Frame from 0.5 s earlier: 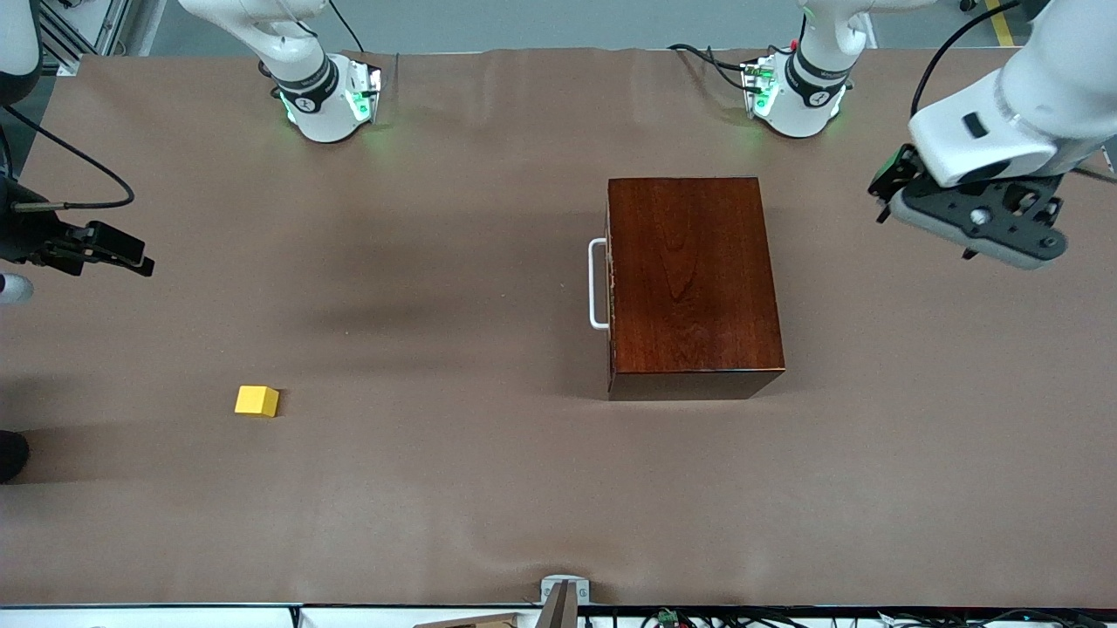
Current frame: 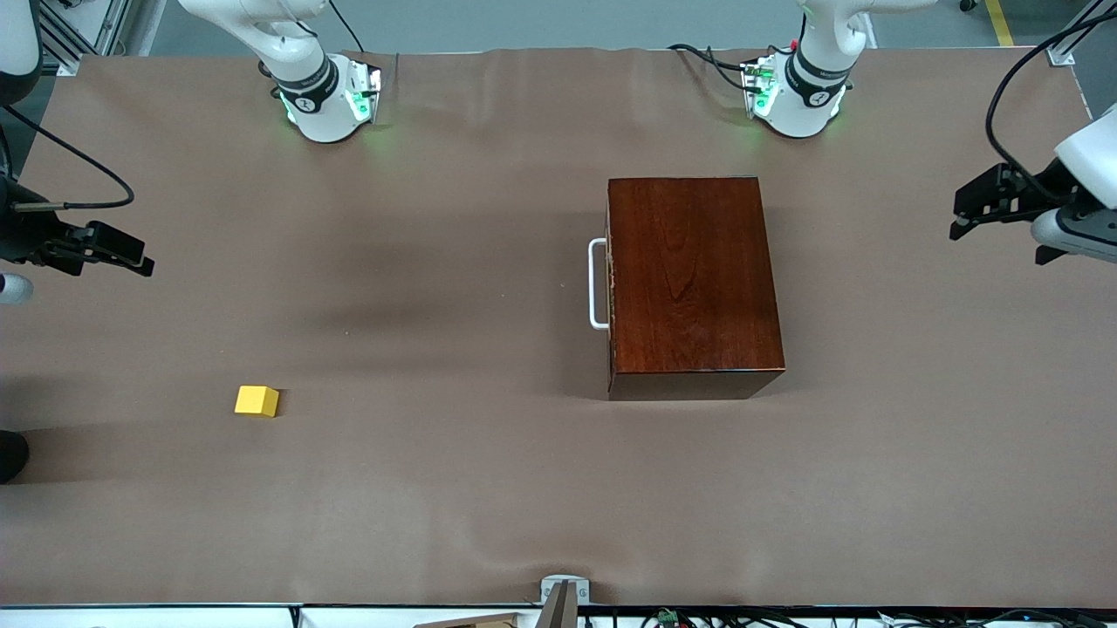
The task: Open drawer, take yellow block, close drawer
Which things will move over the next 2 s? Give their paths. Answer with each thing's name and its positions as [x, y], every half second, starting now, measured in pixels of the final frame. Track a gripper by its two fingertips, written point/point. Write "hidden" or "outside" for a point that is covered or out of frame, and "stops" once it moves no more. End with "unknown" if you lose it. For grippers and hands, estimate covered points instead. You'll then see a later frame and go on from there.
robot's left gripper: [954, 236]/[1034, 257] [927, 233]/[1002, 235] [930, 235]/[1006, 236] [941, 236]/[1017, 239] [943, 236]/[1020, 239]

